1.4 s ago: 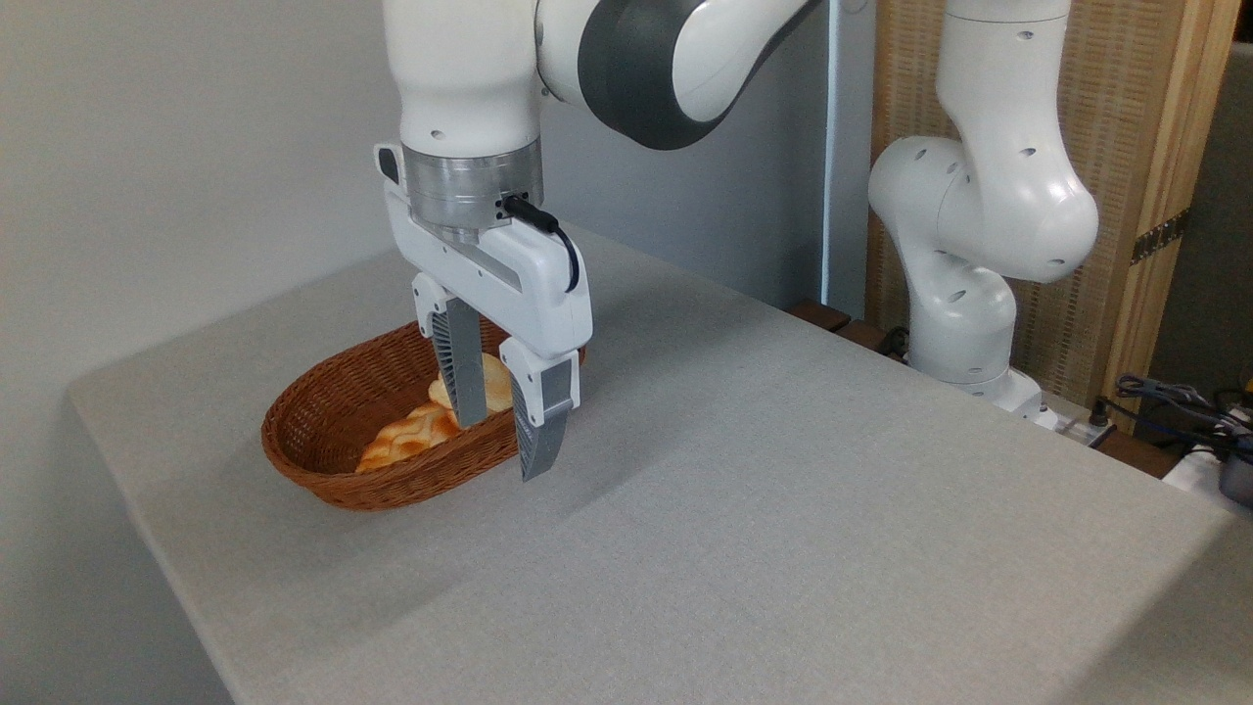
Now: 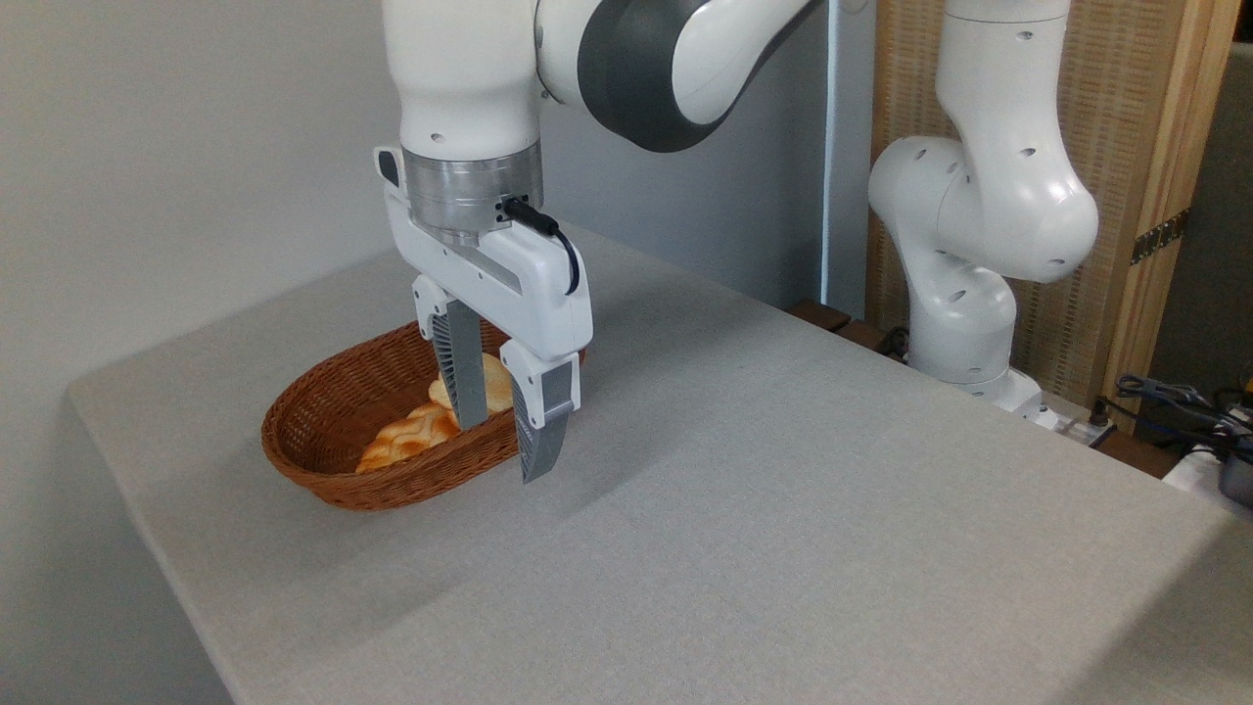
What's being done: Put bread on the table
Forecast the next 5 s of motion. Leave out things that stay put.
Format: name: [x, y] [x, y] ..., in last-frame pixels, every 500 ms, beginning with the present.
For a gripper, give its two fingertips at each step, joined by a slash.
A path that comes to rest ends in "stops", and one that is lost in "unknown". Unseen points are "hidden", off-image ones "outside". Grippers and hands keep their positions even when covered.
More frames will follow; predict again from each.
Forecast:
robot gripper: [535, 478]/[474, 425] [535, 478]/[474, 425] [535, 478]/[474, 425] [535, 478]/[474, 425] [535, 478]/[474, 425] [535, 478]/[474, 425] [535, 478]/[474, 425] [493, 439]/[469, 385] [460, 407]/[468, 352] [461, 406]/[475, 354] [465, 416]/[480, 363]

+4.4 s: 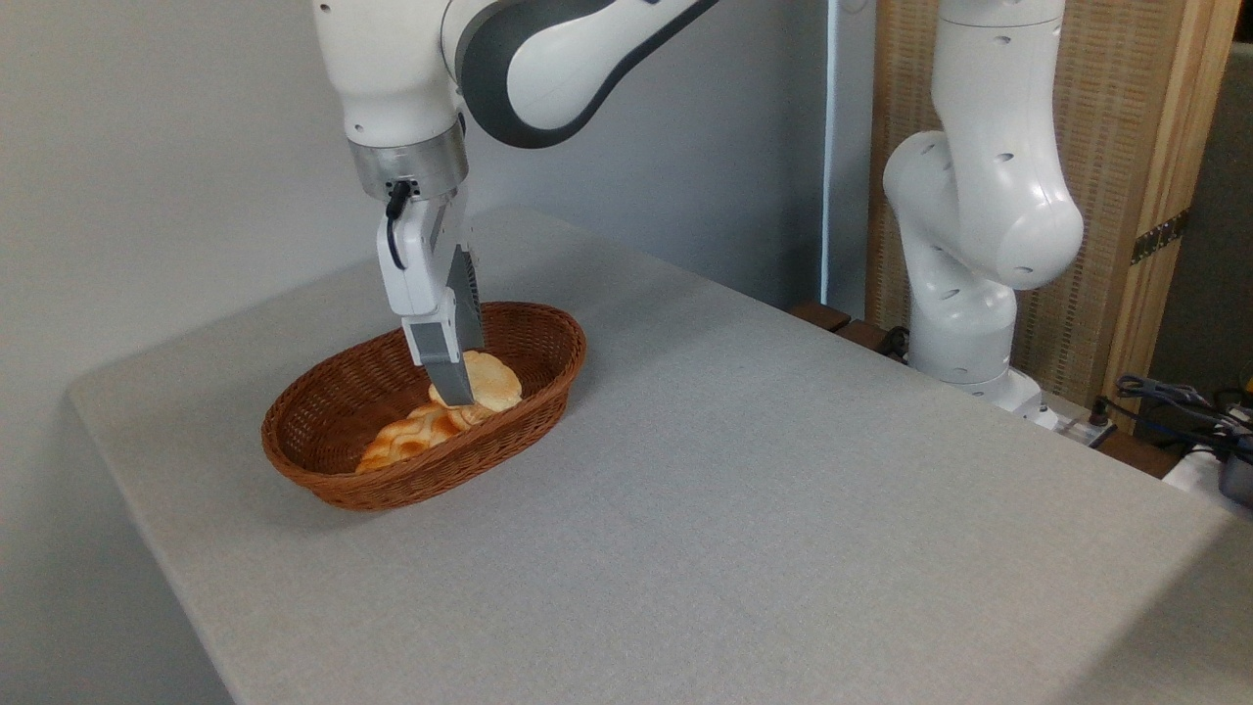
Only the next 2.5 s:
round bread roll: [476, 384] [476, 384] [478, 384] [497, 422] [517, 459] [533, 490]
robot gripper: [460, 403]/[474, 352] [464, 417]/[480, 362] [468, 409]/[480, 368] [490, 420]/[490, 379] [513, 430]/[501, 389] [531, 439]/[509, 398]

